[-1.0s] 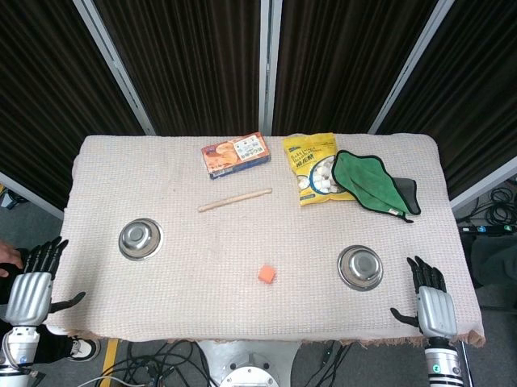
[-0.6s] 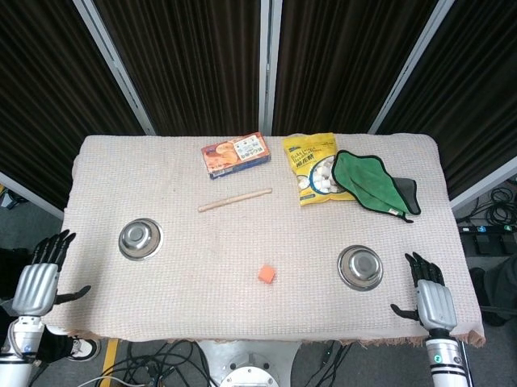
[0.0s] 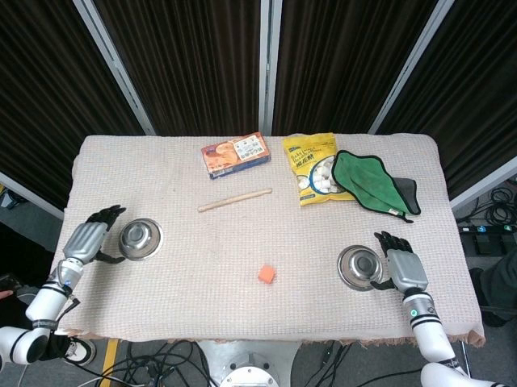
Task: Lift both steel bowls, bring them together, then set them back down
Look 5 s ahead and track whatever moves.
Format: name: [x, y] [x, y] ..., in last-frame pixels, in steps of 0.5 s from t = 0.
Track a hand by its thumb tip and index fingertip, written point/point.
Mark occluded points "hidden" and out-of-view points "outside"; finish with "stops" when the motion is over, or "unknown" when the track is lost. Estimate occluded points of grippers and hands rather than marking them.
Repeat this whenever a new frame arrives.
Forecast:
steel bowl: [141, 239] [141, 239] [143, 239] [145, 243] [144, 244] [151, 203] [171, 198] [189, 204] [187, 200] [192, 200] [178, 193]
steel bowl: [360, 268] [360, 268] [359, 265] [359, 264] [359, 264] [349, 228] [280, 206] [228, 199] [227, 195] [216, 198] [228, 195]
left robot hand: [124, 259]/[126, 209] [132, 266]/[140, 221] [135, 264]/[144, 221] [145, 263]/[153, 225] [145, 264]/[152, 227] [156, 228]/[151, 181] [178, 225]/[171, 173] [195, 231]/[190, 177] [194, 228]/[189, 172] [198, 227]/[195, 170] [186, 221]/[179, 166]
right robot hand: [371, 283]/[375, 234] [358, 285]/[355, 239] [355, 283]/[353, 240] [357, 282]/[355, 239] [356, 281]/[355, 244] [343, 249]/[355, 208] [279, 229]/[289, 186] [228, 224]/[234, 180] [230, 218]/[237, 175] [217, 222]/[221, 177] [232, 216]/[235, 172]

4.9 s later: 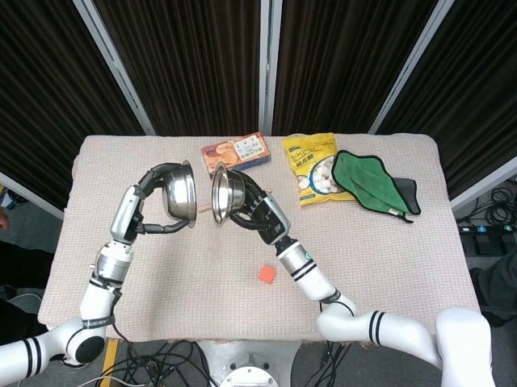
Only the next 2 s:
steel bowl: [181, 193] [167, 192] [120, 226] [132, 237] [141, 244]
steel bowl: [227, 193] [233, 199] [301, 230] [354, 264] [362, 264]
left robot hand: [188, 222]/[182, 166] [176, 219]/[167, 166] [124, 248]/[117, 205] [130, 257]/[137, 218] [131, 260]/[140, 210]
right robot hand: [230, 215]/[233, 172] [238, 221]/[240, 175] [304, 253]/[307, 206] [354, 285]/[356, 244] [362, 287]/[366, 234]

